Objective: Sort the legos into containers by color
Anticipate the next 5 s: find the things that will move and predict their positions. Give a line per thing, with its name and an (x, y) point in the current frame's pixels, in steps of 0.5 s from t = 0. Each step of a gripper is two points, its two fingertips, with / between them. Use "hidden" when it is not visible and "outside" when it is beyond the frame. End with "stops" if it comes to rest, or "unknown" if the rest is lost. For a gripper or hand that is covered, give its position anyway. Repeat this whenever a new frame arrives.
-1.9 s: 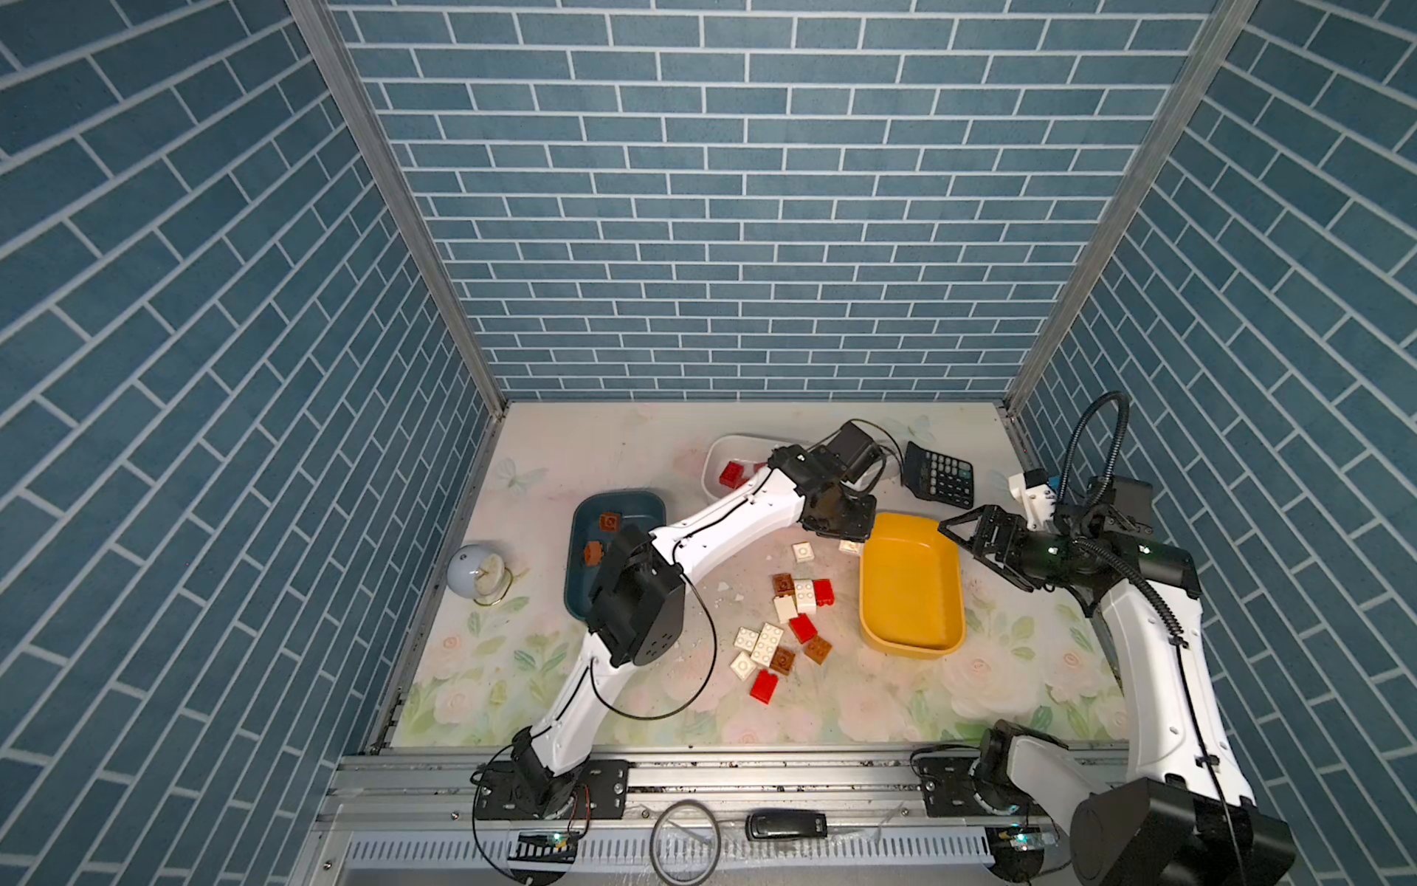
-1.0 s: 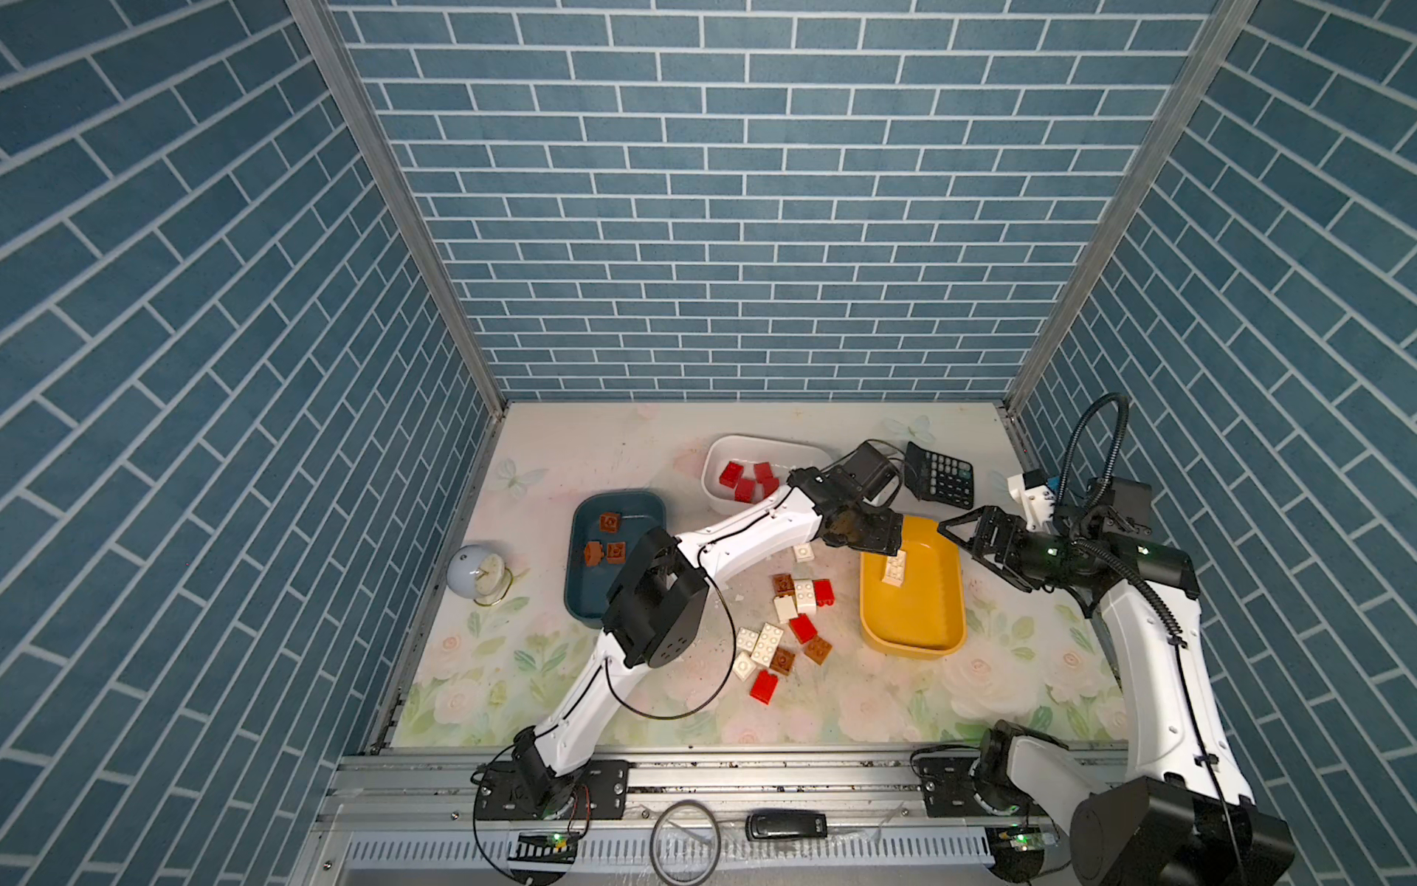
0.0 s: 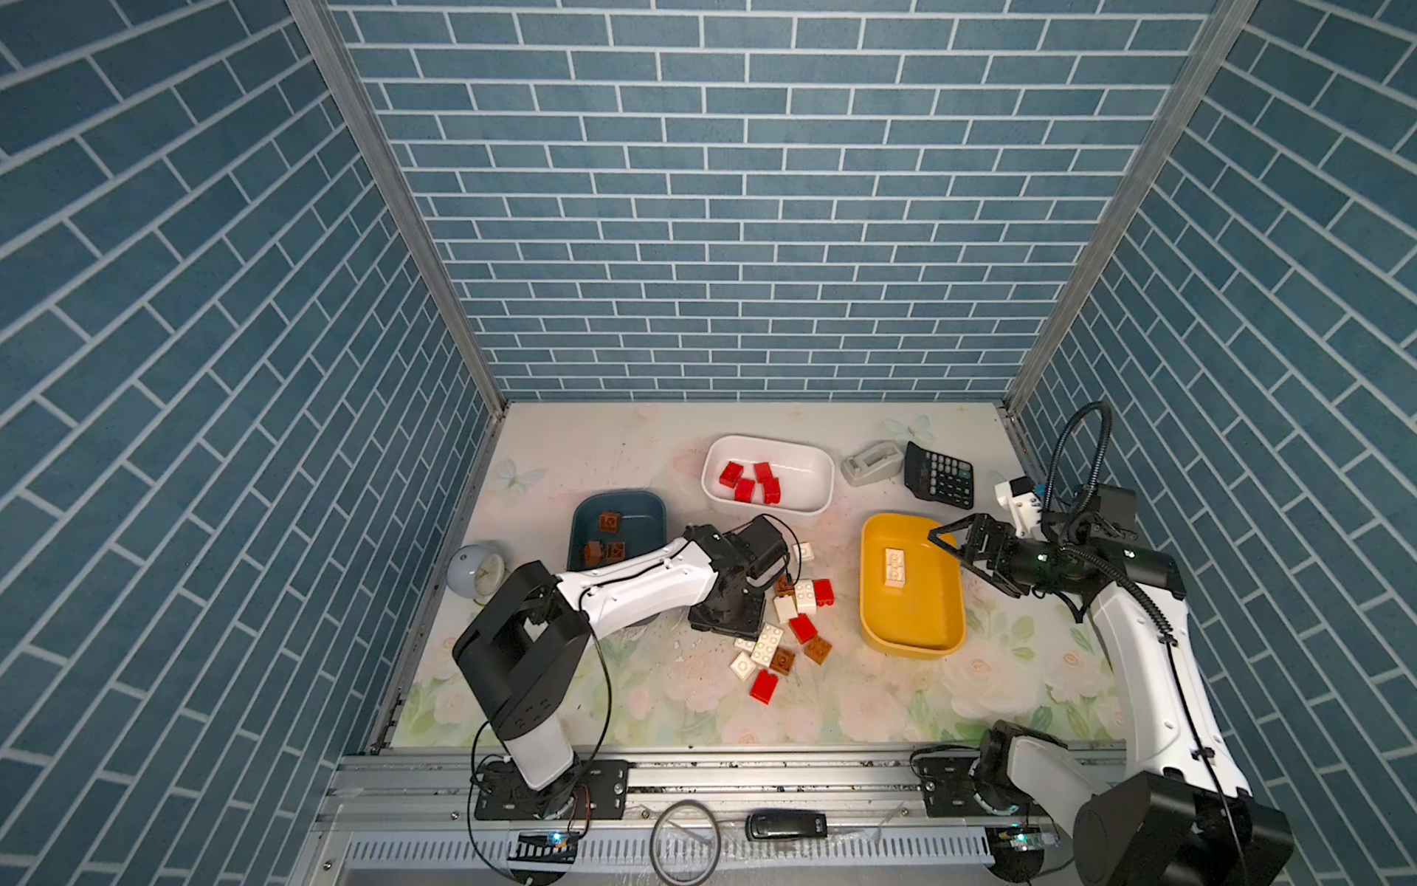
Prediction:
small white lego brick: (746, 640) hidden (731, 636) (731, 636) (731, 636) (731, 636) hidden hidden (877, 587) stops
robot's left gripper: (717, 626)/(750, 632) (722, 634)/(749, 641) (709, 627)/(733, 633) (712, 621)/(742, 627) (716, 629)/(743, 636) (724, 626)/(741, 630) (820, 542)/(838, 544) (867, 556)/(890, 561) (836, 559)/(875, 568) (728, 625)/(772, 641) (717, 653)/(756, 673)

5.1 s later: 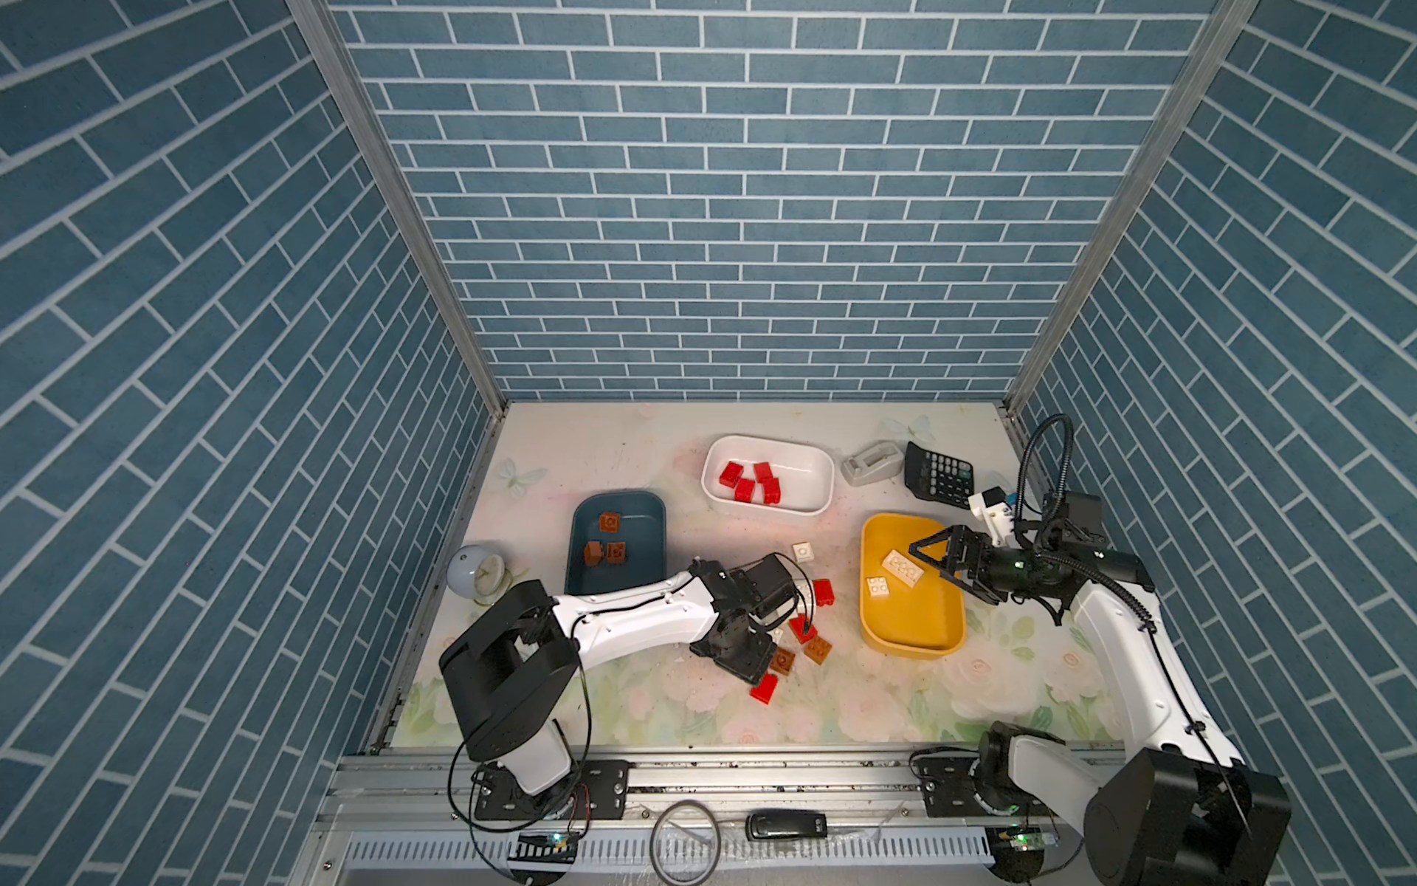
robot's left gripper: (721, 653)/(758, 673) (719, 660)/(746, 678) (729, 658)/(744, 668) (769, 592)/(786, 599) (863, 560)/(879, 565) (875, 576)/(911, 586) (794, 552)/(847, 567) (714, 553)/(762, 556) (707, 548)/(753, 550) (701, 550)/(746, 550) (698, 556)/(743, 556)
robot's right gripper: (911, 549)/(939, 571) (910, 550)/(939, 572) (910, 551)/(939, 573) (910, 547)/(939, 569) (914, 544)/(946, 565) (923, 542)/(961, 563) (902, 551)/(941, 566) (866, 565)/(912, 573) (808, 552)/(857, 546) (786, 547)/(822, 540) (789, 550)/(810, 546)

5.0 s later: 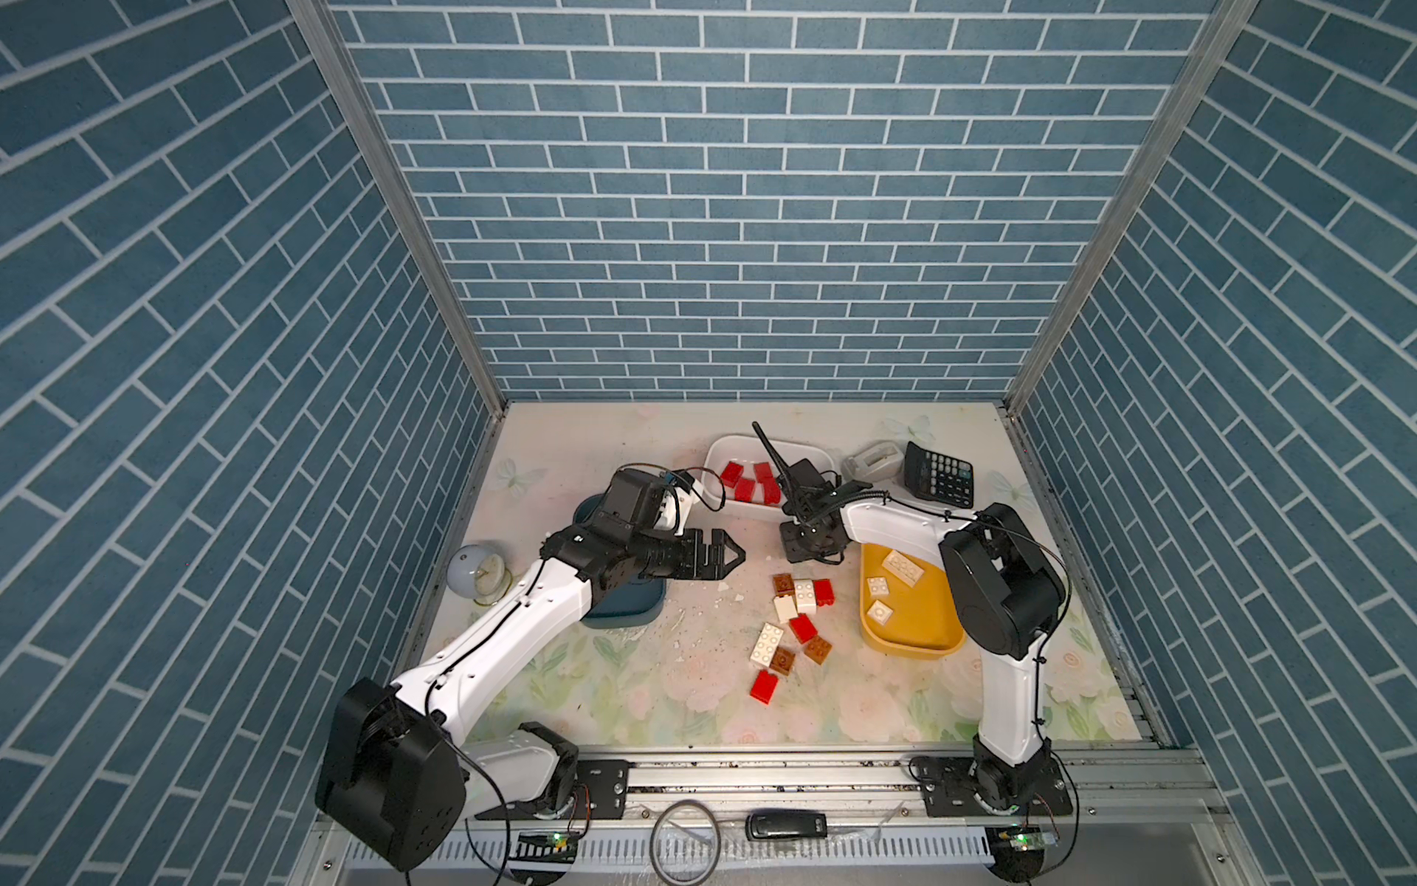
brown lego brick: (782, 585) (782, 585) (782, 585) (782, 585) (782, 585) (782, 585) (776, 582) (747, 566) (686, 523) (640, 521) (636, 531)
robot's left gripper: (698, 556)/(743, 556) (698, 557)/(743, 557) (702, 554)/(746, 552) (702, 555)/(747, 553) (699, 559)/(744, 556) (692, 562)/(737, 559) (686, 568)/(732, 565) (669, 573)/(716, 569) (593, 560)/(643, 546) (574, 557)/(624, 539) (578, 562)/(627, 543)
robot's right gripper: (789, 551)/(809, 547) (794, 552)/(810, 549) (863, 534)/(881, 533) (871, 543)/(899, 548) (817, 550)/(848, 551) (770, 574)/(800, 569) (762, 585)/(783, 579) (758, 584)/(773, 579) (674, 519)/(688, 519) (622, 514)/(636, 514) (610, 506)/(635, 505)

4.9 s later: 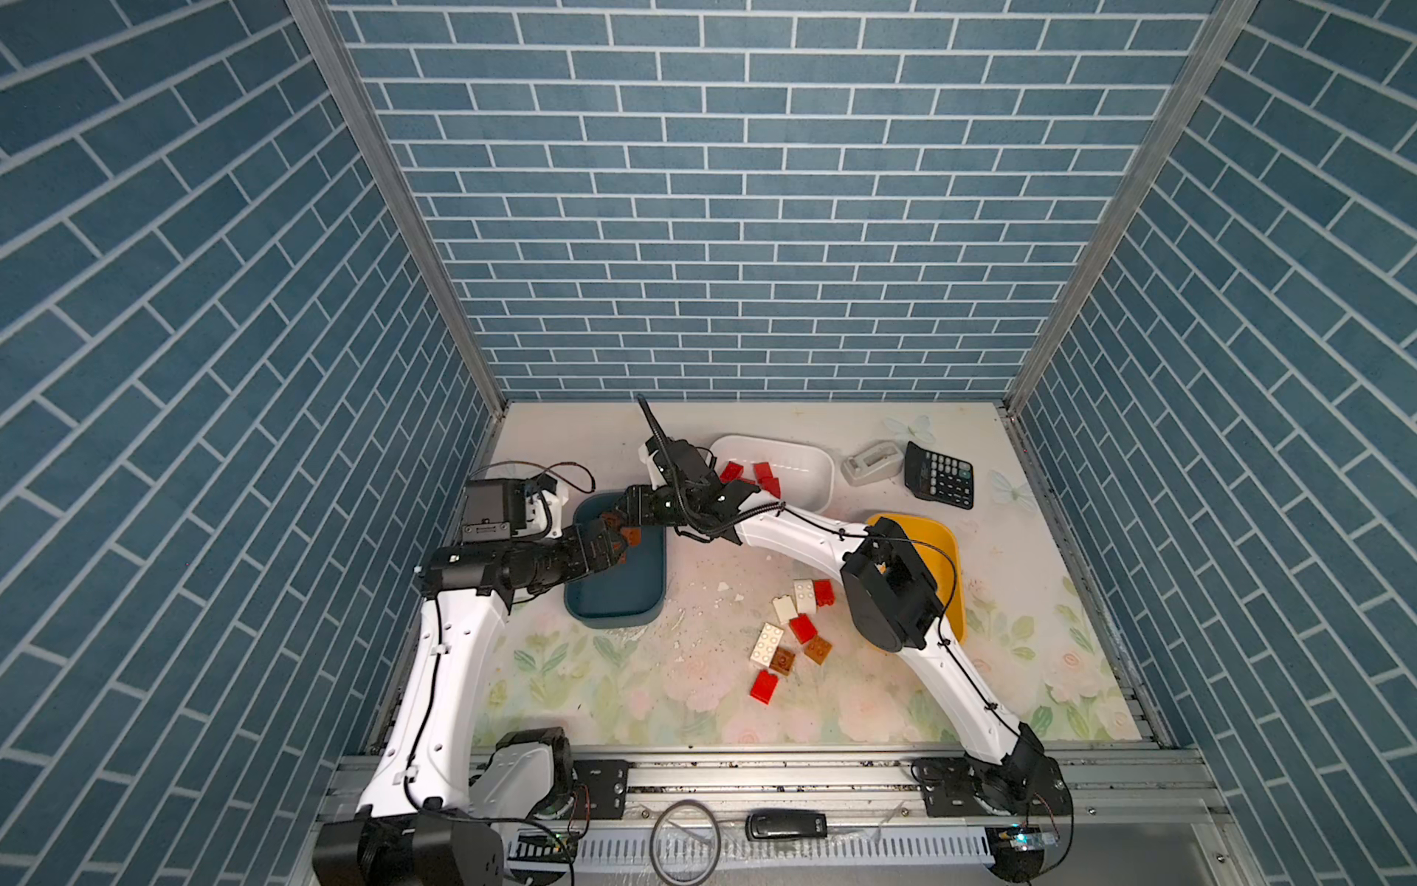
robot's left gripper: (577, 562)/(626, 543) (588, 564)/(633, 544) (593, 563)/(636, 541) (596, 568)/(638, 545) (597, 567)/(638, 545) (597, 568)/(638, 545) (595, 569)/(637, 546) (598, 565)/(639, 541) (608, 549)/(643, 523) stops
robot's right gripper: (610, 509)/(632, 509) (668, 521)/(699, 516) (754, 595)/(785, 580) (767, 608)/(793, 597) (772, 615)/(795, 604) (778, 612)/(794, 604) (742, 561)/(758, 555) (833, 535)/(850, 530) (913, 547)/(931, 545) (902, 540)/(933, 538) (816, 562)/(847, 557)

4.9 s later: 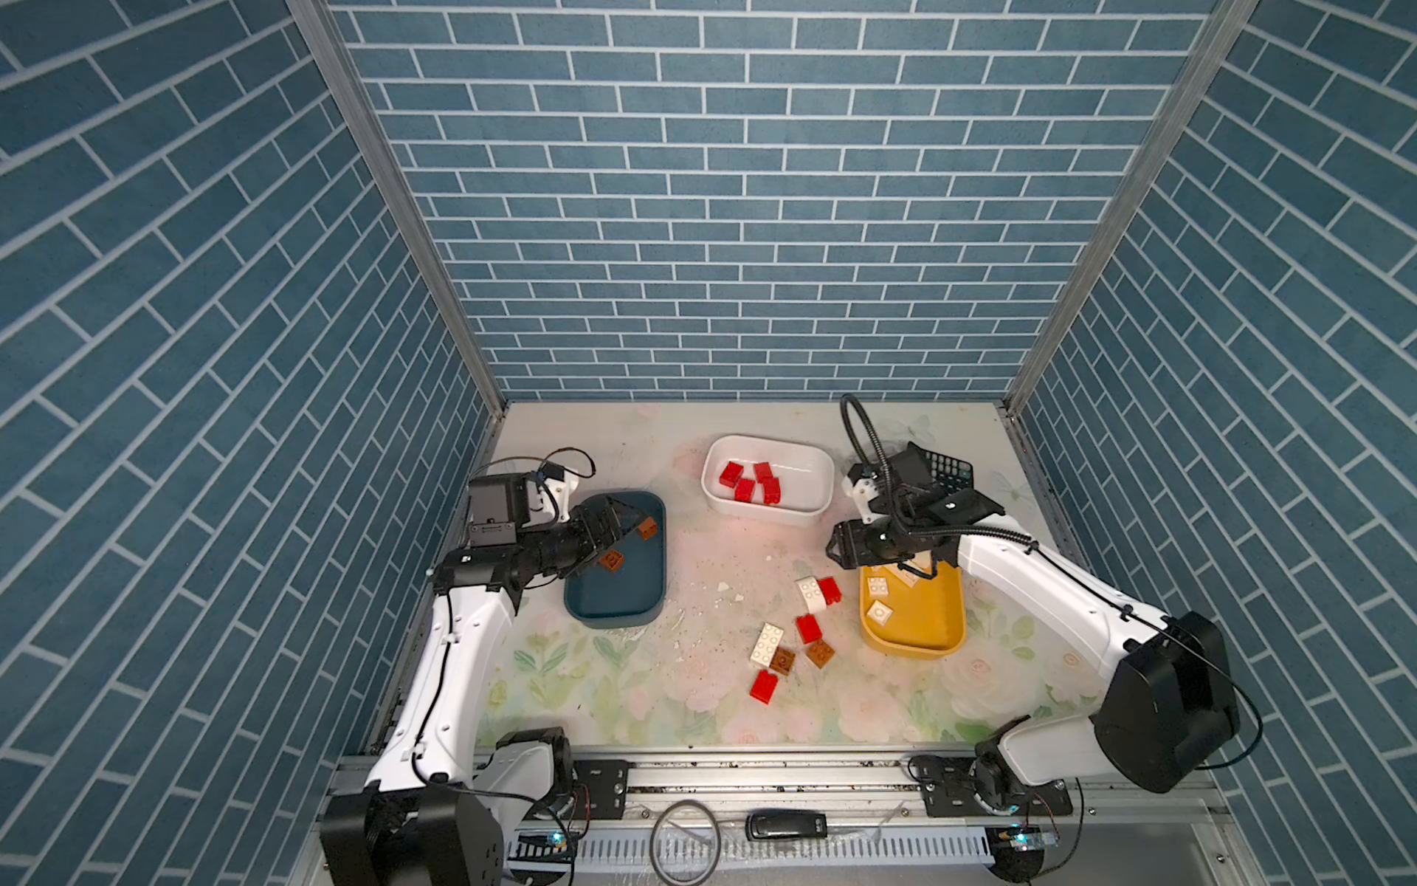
long white lego brick: (766, 645) (766, 645) (766, 645) (766, 648) (767, 650) (802, 614) (900, 579) (908, 598) hidden (908, 598) (908, 598)
robot's left gripper: (612, 541)/(644, 514) (613, 542)/(645, 516) (614, 548)/(646, 521) (614, 555)/(647, 528) (615, 560)/(647, 533) (616, 565)/(648, 539) (617, 566)/(648, 538) (616, 566)/(648, 539) (617, 571)/(648, 544) (620, 575)/(652, 547) (621, 587)/(653, 560)
robot's right gripper: (830, 551)/(861, 547) (778, 589)/(812, 592) (762, 612)/(800, 624) (754, 631)/(788, 642) (756, 647)/(778, 653) (780, 614)/(799, 618) (888, 572)/(907, 575) (878, 583)/(912, 586) (799, 619)/(840, 633) (743, 663)/(782, 685) (739, 683)/(769, 701)

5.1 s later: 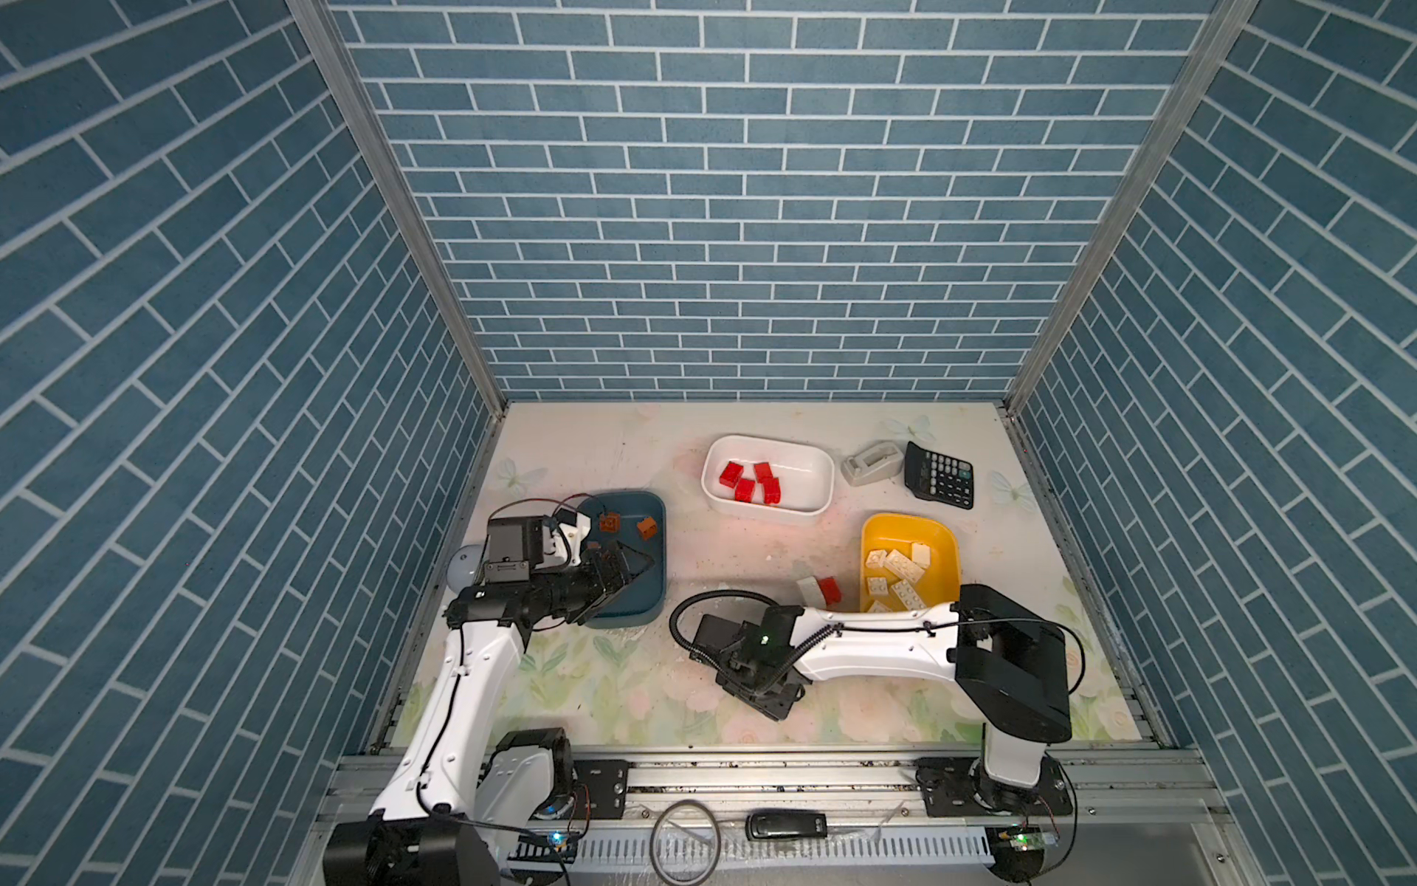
robot's left gripper: (621, 589)/(653, 561) (621, 590)/(654, 563) (623, 581)/(654, 552) (625, 577)/(654, 546) (627, 579)/(655, 548) (628, 582)/(658, 550) (630, 581)/(659, 550) (630, 583)/(659, 553) (629, 587)/(660, 558) (623, 586)/(657, 558) (589, 572)/(630, 545)
robot's right gripper: (742, 685)/(767, 701) (757, 672)/(775, 681) (803, 540)/(820, 548) (789, 479)/(805, 483) (782, 461)/(804, 465) (790, 496)/(824, 500) (792, 593)/(825, 591) (765, 646)/(799, 639) (772, 669)/(803, 662) (764, 652)/(782, 648) (672, 578)/(690, 577)

